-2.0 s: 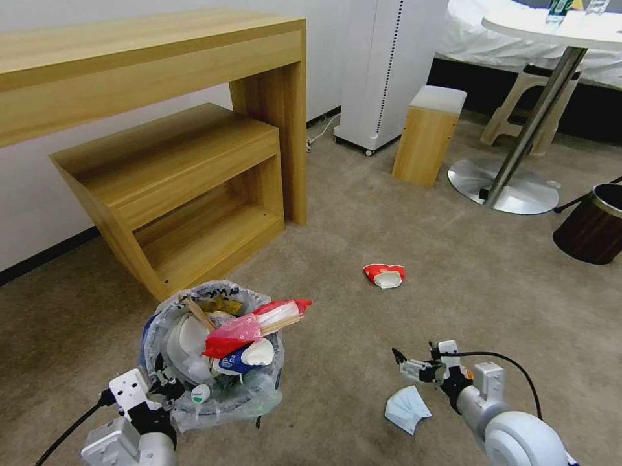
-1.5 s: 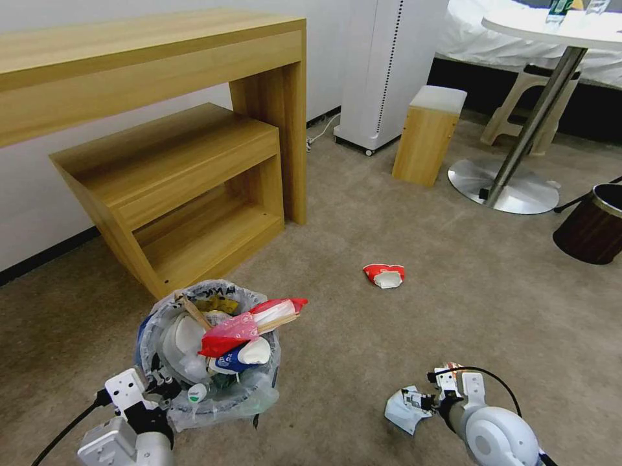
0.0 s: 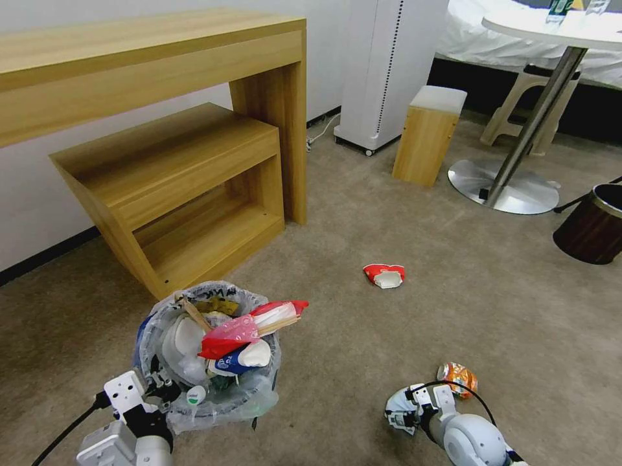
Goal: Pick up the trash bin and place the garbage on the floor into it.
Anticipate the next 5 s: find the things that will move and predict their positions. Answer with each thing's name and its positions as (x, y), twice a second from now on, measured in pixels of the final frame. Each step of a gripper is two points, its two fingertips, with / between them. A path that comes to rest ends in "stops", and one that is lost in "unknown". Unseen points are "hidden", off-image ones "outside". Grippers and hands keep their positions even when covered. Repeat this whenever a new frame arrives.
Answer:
blue trash bin with plastic liner: (208, 356) (208, 356) (207, 356) (208, 358) (212, 363) (216, 368) (218, 367) (219, 366) (221, 364) (223, 363) (223, 355)
light blue face mask: (407, 409) (407, 408) (389, 370) (357, 340) (304, 324) (252, 308) (234, 327) (225, 355) (219, 378) (223, 376) (222, 368)
robot's left gripper: (155, 359)/(156, 359) (156, 360)/(156, 359) (155, 358)/(155, 358) (158, 362)/(158, 362) (161, 371)/(162, 370) (168, 371)/(168, 371) (172, 367)/(172, 367) (170, 365)/(170, 365) (173, 365)/(173, 365) (174, 366)/(174, 366) (179, 360)/(179, 360)
robot's right gripper: (420, 405)/(387, 412) (414, 408)/(394, 413) (396, 391)/(394, 392) (347, 312)/(347, 312) (303, 292)/(303, 293) (252, 314)/(252, 314) (209, 353)/(209, 353) (213, 354)/(209, 377) (250, 325)/(244, 371) (260, 293)/(252, 336) (392, 223)/(358, 248)

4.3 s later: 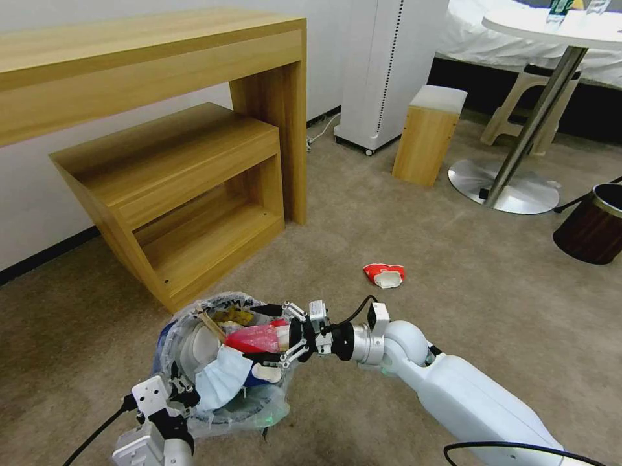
blue trash bin with plastic liner: (223, 364) (223, 362) (224, 345) (211, 333) (207, 331) stops
light blue face mask: (223, 378) (223, 375) (222, 358) (210, 346) (206, 346) stops
crushed orange soda can: hidden (457, 380) (457, 380) (457, 380) (453, 377) (438, 370) (441, 383) (444, 395) stops
crushed red paper cup: (384, 276) (384, 276) (384, 276) (384, 276) (380, 275) (364, 272) (364, 279) (364, 286) stops
robot's left gripper: (174, 365)/(174, 365) (174, 363)/(174, 363) (174, 348)/(174, 348) (160, 336)/(160, 336) (156, 336)/(157, 336) stops
robot's right gripper: (254, 311)/(247, 356) (323, 247)/(303, 278) (554, 188)/(492, 201) outside/(557, 220) (604, 223)/(537, 224) (595, 223)/(530, 225) (591, 224)/(526, 226) (551, 240)/(495, 242) (495, 335)/(451, 329) (467, 385)/(428, 376) (454, 391)/(419, 381)

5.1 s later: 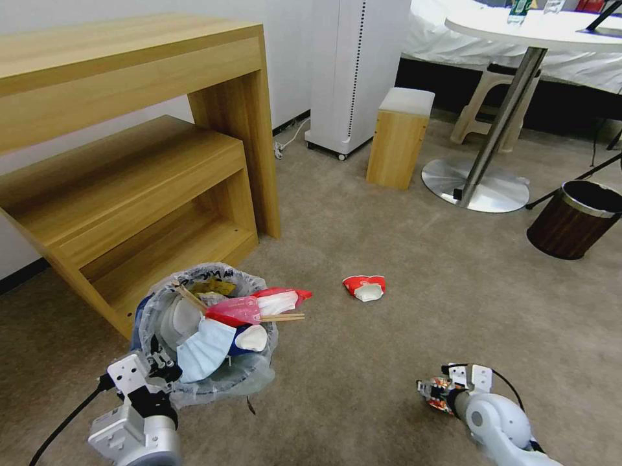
blue trash bin with plastic liner: (204, 334) (204, 334) (203, 335) (215, 347) (228, 359) (228, 362) (226, 358) (227, 356) (228, 354) (228, 351) (226, 344)
light blue face mask: (205, 349) (205, 349) (204, 349) (215, 361) (226, 373) (226, 375) (224, 373) (225, 373) (225, 371) (225, 368) (224, 362)
crushed orange soda can: (443, 396) (439, 393) (430, 370) (392, 290) (315, 264) (250, 298) (218, 329) (218, 363) (222, 376) (221, 372) (219, 367)
robot's left gripper: (155, 339)/(155, 339) (154, 339)/(154, 338) (154, 338)/(154, 338) (169, 352)/(169, 352) (187, 364)/(187, 364) (178, 365)/(179, 365) (179, 360)/(179, 360) (180, 357)/(181, 357) (182, 358)/(182, 358) (179, 354)/(180, 354) (178, 348)/(178, 348)
robot's right gripper: (448, 392)/(417, 383) (435, 394)/(418, 389) (427, 392)/(425, 391) (393, 277)/(391, 278) (311, 278)/(311, 281) (255, 315)/(255, 318) (227, 352)/(227, 355) (226, 347)/(225, 367) (265, 251)/(256, 284) (419, 200)/(389, 215) (487, 243)/(448, 251)

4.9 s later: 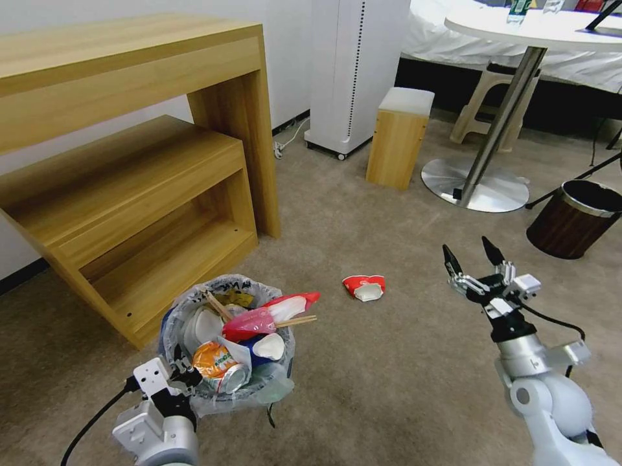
blue trash bin with plastic liner: (226, 344) (225, 345) (223, 346) (221, 349) (216, 349) (212, 349) (210, 349) (211, 349) (213, 349) (215, 351) (223, 357)
light blue face mask: (224, 362) (223, 363) (222, 365) (221, 367) (217, 368) (213, 369) (211, 369) (212, 368) (214, 368) (216, 369) (222, 374)
crushed orange soda can: (220, 367) (218, 368) (217, 370) (215, 372) (209, 373) (206, 374) (204, 373) (205, 372) (207, 372) (209, 374) (218, 379)
crushed red paper cup: (364, 287) (369, 314) (373, 341) (376, 354) (376, 356) (376, 356) (376, 356) (378, 356) (372, 345) (324, 292) (256, 262)
robot's left gripper: (178, 349)/(179, 348) (177, 350)/(177, 350) (174, 350)/(174, 350) (174, 351)/(174, 351) (164, 353)/(164, 353) (162, 354)/(163, 354) (160, 354)/(160, 354) (161, 353)/(162, 353) (163, 353)/(163, 353) (166, 356)/(166, 356) (176, 359)/(176, 359)
robot's right gripper: (483, 237)/(444, 246) (483, 247)/(444, 257) (470, 250)/(433, 261) (445, 267)/(408, 278) (406, 322)/(382, 343) (400, 345)/(388, 373) (395, 348)/(385, 372) (389, 356)/(385, 365) (391, 356)/(390, 356) (344, 293)/(344, 293) (269, 271)/(269, 271)

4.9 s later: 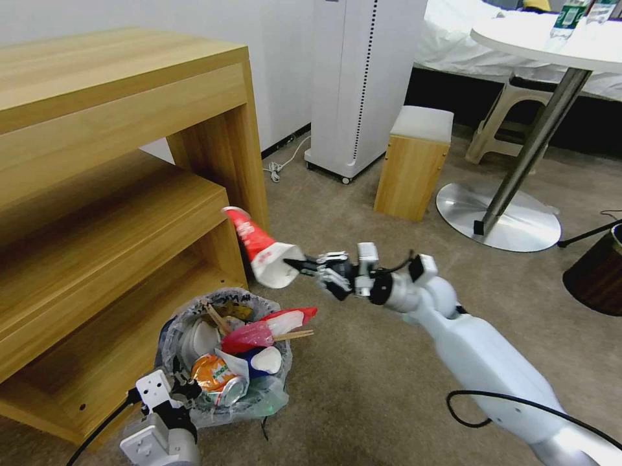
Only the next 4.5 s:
blue trash bin with plastic liner: (224, 357) (223, 354) (227, 356) (238, 366) (248, 377) (252, 383) stops
light blue face mask: (223, 375) (222, 372) (225, 373) (233, 380) (241, 386) (244, 391) stops
crushed orange soda can: (218, 380) (218, 377) (221, 378) (228, 385) (235, 392) (237, 397) stops
crushed red paper cup: (264, 250) (225, 311) (205, 350) (213, 359) (221, 368) (225, 374) stops
robot's left gripper: (176, 360)/(176, 360) (173, 354)/(173, 354) (174, 354)/(174, 354) (185, 371)/(186, 371) (202, 390)/(202, 390) (205, 389)/(207, 388) (150, 376)/(180, 356) (162, 297)/(222, 300) (182, 297)/(239, 302) (181, 297)/(237, 302)
robot's right gripper: (287, 261)/(287, 262) (220, 325)/(220, 325) (246, 297)/(245, 323) (353, 208)/(328, 241) (438, 196)/(394, 224) (423, 220)/(381, 255) (434, 219)/(389, 247) (523, 249)/(465, 259) (558, 271)/(497, 277) (556, 271)/(495, 276)

